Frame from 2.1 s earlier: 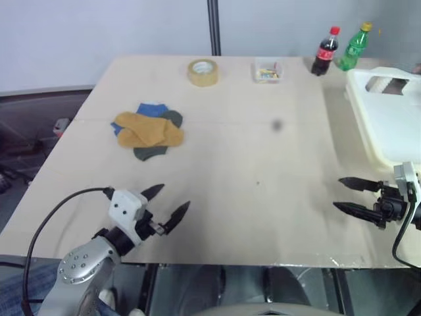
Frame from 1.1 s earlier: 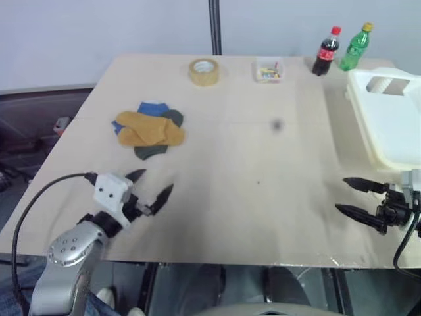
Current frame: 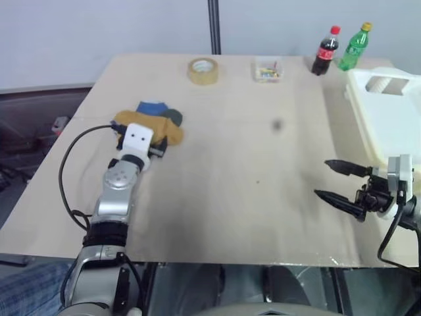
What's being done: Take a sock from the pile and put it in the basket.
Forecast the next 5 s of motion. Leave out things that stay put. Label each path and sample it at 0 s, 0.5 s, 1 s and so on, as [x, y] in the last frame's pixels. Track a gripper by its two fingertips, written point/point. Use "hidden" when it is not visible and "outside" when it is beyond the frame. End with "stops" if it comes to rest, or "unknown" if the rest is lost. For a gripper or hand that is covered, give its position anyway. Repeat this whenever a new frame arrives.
mustard yellow sock: [143, 127] [156, 130] [171, 134] [206, 142] [230, 150] [248, 155] [246, 153] [245, 153] [245, 153] [247, 159] [251, 181]
left gripper: [135, 132]/[166, 136] [154, 135]/[177, 139] [177, 139]/[190, 141] [222, 145]/[226, 147] [233, 139]/[241, 142] [238, 137]/[248, 142] [222, 151]/[229, 160] [214, 164]/[220, 176] [211, 170]/[218, 182] [208, 163]/[216, 175] [217, 160]/[225, 171]
right gripper: [324, 162]/[314, 191] [326, 163]/[315, 191] [327, 163]/[317, 192] [330, 164]/[318, 192] [329, 161]/[314, 186] [321, 160]/[304, 180] [285, 162]/[277, 171] [272, 166]/[269, 169] [272, 165]/[268, 170] [272, 166]/[265, 174] [279, 189]/[276, 195]

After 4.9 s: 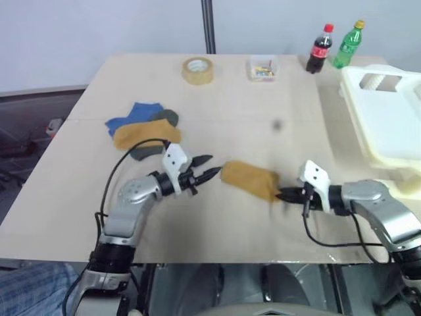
mustard yellow sock: [251, 180] [249, 188] [254, 192] stops
mustard yellow sock: [147, 134] [147, 134] [147, 134] [147, 134] [147, 134] [147, 134] [152, 134] [160, 132] [215, 143] [238, 147] [240, 147]
left gripper: [213, 156]/[222, 167] [230, 176]/[237, 188] [232, 182]/[240, 193] [211, 150]/[221, 159] [167, 136]/[187, 140] [162, 132]/[184, 135] [170, 131]/[185, 133] [182, 128]/[188, 127] [237, 144]/[243, 144] [254, 136]/[280, 144] [233, 131]/[252, 140]
right gripper: [279, 190]/[276, 196] [281, 188]/[278, 194] [291, 186]/[285, 207] [304, 155]/[296, 178] [300, 149]/[292, 173] [299, 149]/[291, 173] [299, 145]/[290, 170] [301, 144]/[292, 169] [303, 142]/[293, 167] [310, 138]/[299, 161] [290, 142]/[279, 159]

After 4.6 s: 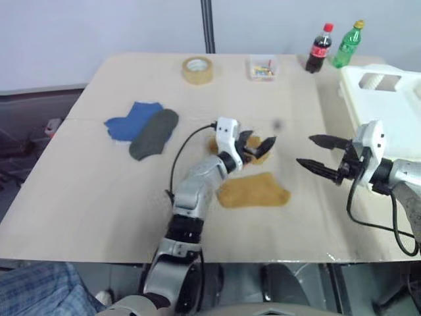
mustard yellow sock: [239, 148] [240, 147] [240, 146] [245, 150] [257, 170] [257, 186] [256, 189] stops
left gripper: [253, 130]/[276, 136] [227, 131]/[246, 140] [209, 134]/[222, 144] [220, 150]/[223, 152] [228, 176]/[230, 178] [230, 190]/[233, 192] [230, 194]/[233, 196] [230, 194]/[237, 197] [221, 192]/[242, 203] [216, 189]/[234, 194] [229, 192]/[240, 194]
right gripper: [309, 138]/[296, 159] [286, 143]/[274, 159] [268, 148]/[259, 157] [272, 153]/[269, 157] [294, 166]/[290, 171] [293, 182]/[288, 189] [283, 179]/[275, 192] [255, 174]/[252, 189] [261, 184]/[258, 198] stops

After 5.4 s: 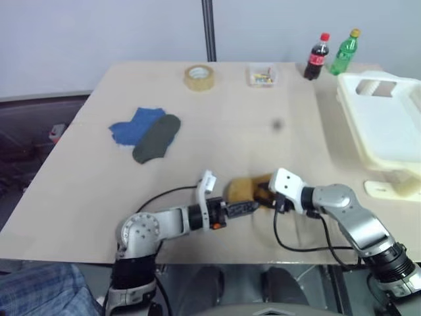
mustard yellow sock: [259, 192] [262, 192] [266, 191] [272, 193] [278, 195] [278, 195] [278, 196] [278, 196] [298, 182] [345, 143] [405, 109]
mustard yellow sock: [260, 190] [262, 189] [265, 188] [272, 190] [278, 192] [278, 193] [278, 194] [277, 194] [297, 180] [344, 141] [405, 107]
left gripper: [255, 204]/[260, 205] [245, 175]/[248, 176] [259, 180]/[262, 182] [270, 184]/[273, 186] [276, 191]/[280, 194] [276, 190]/[283, 195] [274, 189]/[284, 196] [267, 194]/[280, 210] [255, 182]/[270, 205] [263, 155]/[282, 184] [278, 142]/[297, 171]
right gripper: [257, 186]/[254, 199] [257, 185]/[255, 199] [259, 186]/[255, 200] [280, 178]/[278, 194] [294, 165]/[278, 187] [296, 179]/[280, 194] [288, 195]/[278, 201] [283, 198]/[278, 201] [303, 184]/[299, 187] [350, 147]/[345, 149] [408, 113]/[405, 115]

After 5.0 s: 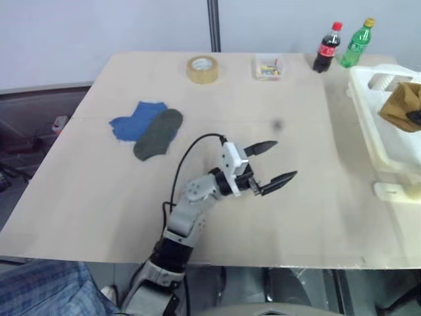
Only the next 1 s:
mustard yellow sock: [405, 109] [409, 132] [403, 126]
mustard yellow sock: [405, 107] [408, 130] [403, 124]
left gripper: [278, 142]/[297, 171] [281, 140]/[301, 169] [258, 151]/[276, 174]
right gripper: [408, 113]/[405, 115] [405, 129]/[402, 132] [387, 109]/[365, 121]

